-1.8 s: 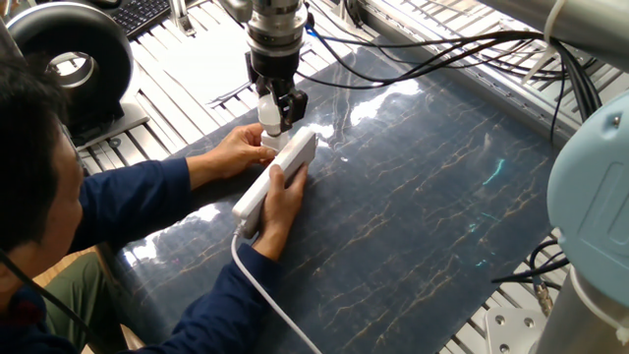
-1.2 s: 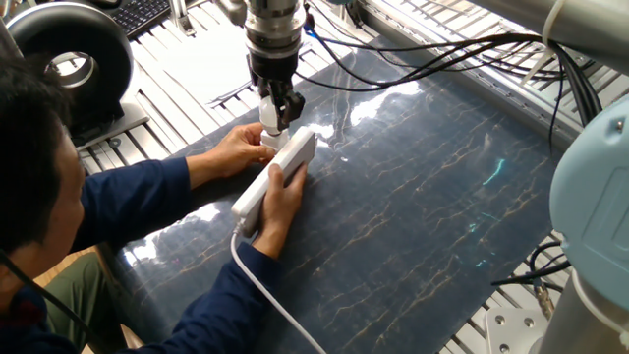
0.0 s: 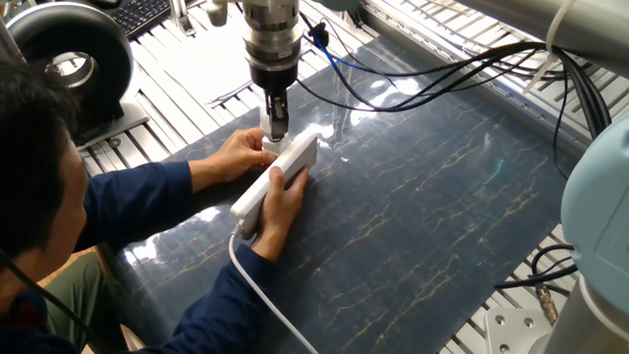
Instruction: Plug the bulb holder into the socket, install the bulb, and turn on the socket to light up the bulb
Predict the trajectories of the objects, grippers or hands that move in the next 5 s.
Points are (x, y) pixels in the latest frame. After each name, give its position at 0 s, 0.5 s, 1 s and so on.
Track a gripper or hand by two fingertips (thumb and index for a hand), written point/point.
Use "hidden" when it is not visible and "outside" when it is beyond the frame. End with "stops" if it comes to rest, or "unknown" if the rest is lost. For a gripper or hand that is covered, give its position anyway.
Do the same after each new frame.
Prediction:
white light bulb: (273, 120) (277, 124) (281, 128) (284, 132) (286, 134) (287, 136) (286, 135) (284, 130) (280, 123) stops
white bulb holder: (275, 148) (277, 151) (280, 155) (282, 159) (283, 161) (282, 162) (281, 161) (280, 156) (279, 151) stops
white power strip: (275, 182) (276, 185) (278, 189) (279, 193) (279, 194) (277, 195) (276, 195) (276, 191) (274, 188) stops
hand on the left: (276, 157)/(267, 133) (278, 161)/(269, 136) (280, 166)/(271, 140) (281, 169)/(272, 143) (280, 172)/(272, 145) (278, 173)/(271, 147) (277, 172)/(271, 146) (278, 167)/(270, 143) (277, 163)/(267, 141) stops
hand on the right: (276, 168)/(307, 168) (278, 171)/(309, 172) (280, 174)/(311, 176) (281, 177)/(313, 181) (281, 178)/(313, 184) (281, 179)/(313, 186) (280, 178)/(312, 185) (279, 176)/(311, 181) (278, 173)/(308, 176) stops
gripper: (278, 138)/(278, 138) (278, 144)/(278, 143) (278, 146)/(279, 146) (277, 149)/(277, 148) (276, 151)/(276, 151) (273, 153)/(274, 153) (273, 152)/(278, 150) (256, 145)/(293, 133) (260, 135)/(297, 118) (265, 131)/(294, 109) (265, 132)/(282, 106)

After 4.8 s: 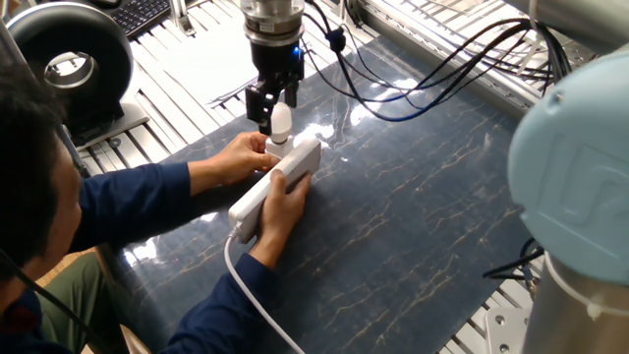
gripper: (266, 132)/(288, 108) (265, 129)/(272, 105) (264, 131)/(264, 103) (267, 138)/(262, 110) (274, 137)/(267, 113) (273, 128)/(272, 124) (278, 129)/(277, 129) (277, 137)/(277, 136) (276, 144)/(276, 144) stops

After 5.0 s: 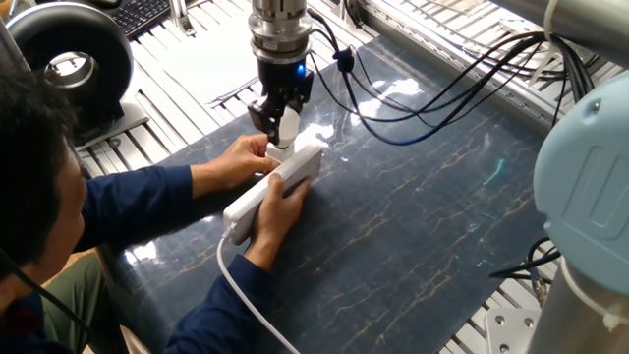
white light bulb: (287, 128) (285, 127) (282, 125) (276, 118) (274, 116) (272, 116) (271, 115) stops
white bulb holder: (280, 154) (278, 153) (277, 151) (274, 146) (273, 145) (272, 145) (271, 143) stops
white power strip: (273, 190) (272, 190) (271, 189) (269, 182) (270, 183) (268, 181) (263, 179) (258, 178) stops
hand on the left: (278, 165)/(269, 140) (276, 164)/(267, 140) (274, 162)/(265, 140) (272, 154)/(259, 134) (273, 156)/(260, 135) (271, 155)/(259, 135) (268, 153)/(257, 132) stops
hand on the right: (275, 175)/(309, 178) (274, 176)/(307, 178) (272, 174)/(306, 176) (269, 167)/(304, 167) (271, 169)/(304, 169) (268, 168)/(302, 168) (262, 167)/(297, 168) (255, 165)/(293, 168) stops
gripper: (276, 144)/(276, 144) (276, 144)/(277, 144) (279, 140)/(280, 140) (260, 136)/(292, 124) (258, 129)/(290, 113) (252, 131)/(279, 113) (255, 126)/(267, 100) (253, 130)/(257, 102) (263, 133)/(256, 104) (276, 134)/(262, 107) (280, 135)/(264, 110)

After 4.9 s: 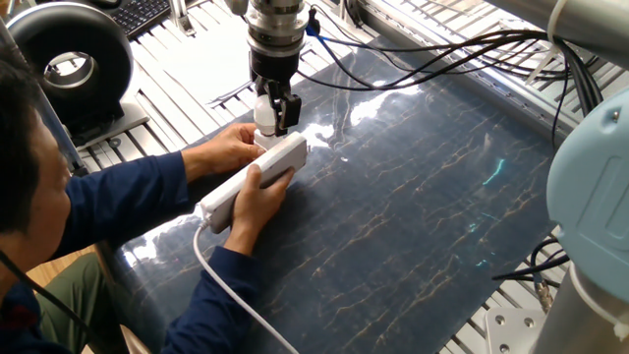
white light bulb: (266, 114) (268, 115) (270, 117) (270, 121) (274, 124) (277, 127) (278, 127) (277, 128) (276, 126) (274, 120) (282, 121)
white bulb holder: (267, 142) (269, 143) (271, 145) (270, 149) (273, 151) (275, 153) (275, 153) (275, 154) (274, 153) (273, 148) (282, 149)
white power strip: (255, 178) (256, 179) (258, 181) (262, 184) (264, 186) (265, 188) (264, 187) (264, 187) (265, 186) (265, 183) (277, 183)
hand on the left: (263, 151)/(257, 128) (265, 152)/(258, 128) (266, 154)/(260, 129) (264, 159)/(260, 134) (267, 160)/(262, 136) (271, 163)/(262, 139) (269, 162)/(261, 140) (269, 162)/(261, 140) (269, 161)/(262, 139) (269, 157)/(262, 133) (279, 160)/(271, 131)
hand on the right: (254, 165)/(293, 169) (255, 166)/(293, 170) (257, 167)/(295, 171) (262, 169)/(298, 174) (264, 170)/(301, 175) (266, 172)/(303, 178) (264, 171)/(302, 179) (264, 171)/(301, 179) (265, 171)/(301, 178) (266, 168)/(300, 172) (284, 186)/(301, 184)
gripper: (280, 135)/(264, 109) (273, 127)/(270, 121) (273, 127)/(273, 127) (272, 136)/(272, 136) (272, 143)/(272, 143) (271, 144)/(271, 143) (276, 140)/(276, 139) (280, 136)/(281, 136) (256, 136)/(293, 121) (245, 129)/(285, 112) (248, 121)/(274, 108)

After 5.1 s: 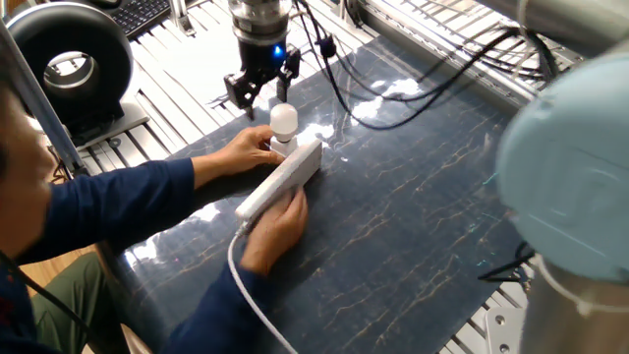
white light bulb: (284, 122) (281, 126) (282, 125) (313, 115) (324, 106) stops
white bulb holder: (284, 149) (284, 152) (285, 151) (312, 140) (322, 131) stops
white power strip: (280, 184) (278, 192) (279, 191) (298, 173) (309, 165) stops
hand on the left: (282, 160)/(273, 131) (282, 162)/(274, 133) (283, 162)/(274, 133) (301, 152)/(301, 126) (306, 144)/(312, 117) (260, 152)/(266, 148) (244, 153)/(246, 163) (243, 166)/(244, 174) (239, 191)/(243, 188) (236, 207)/(242, 197) (235, 208)/(242, 198)
hand on the right: (288, 191)/(301, 187) (224, 262)/(255, 258) (260, 182)/(311, 189) (278, 164)/(321, 171) (292, 154)/(333, 161) (293, 156)/(335, 163) (294, 157)/(335, 164) (295, 156)/(335, 162) (297, 154)/(336, 161) stops
gripper: (263, 113)/(266, 111) (282, 100)/(282, 99) (288, 90)/(289, 90) (295, 92)/(296, 92) (296, 96)/(297, 96) (296, 98)/(296, 97) (295, 98)/(295, 98) (294, 98)/(294, 98) (294, 98)/(294, 98) (288, 99)/(289, 99) (282, 102)/(283, 101)

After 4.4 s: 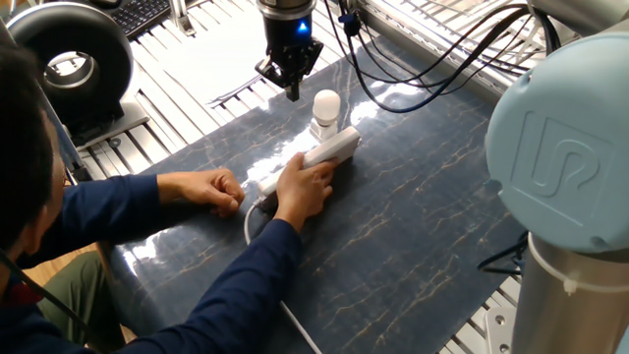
hand on the left: (236, 206)/(242, 197) (235, 208)/(242, 198) (235, 210)/(242, 199) (235, 212)/(241, 200) (234, 214)/(241, 202) (231, 216)/(239, 204) stops
gripper: (292, 98)/(293, 98) (284, 101)/(284, 101) (280, 103)/(280, 103) (278, 104)/(278, 104) (277, 105)/(277, 104) (277, 105)/(277, 104) (276, 105)/(277, 105) (276, 106)/(276, 105) (275, 106)/(276, 106) (271, 107)/(272, 106) (265, 109)/(266, 109)

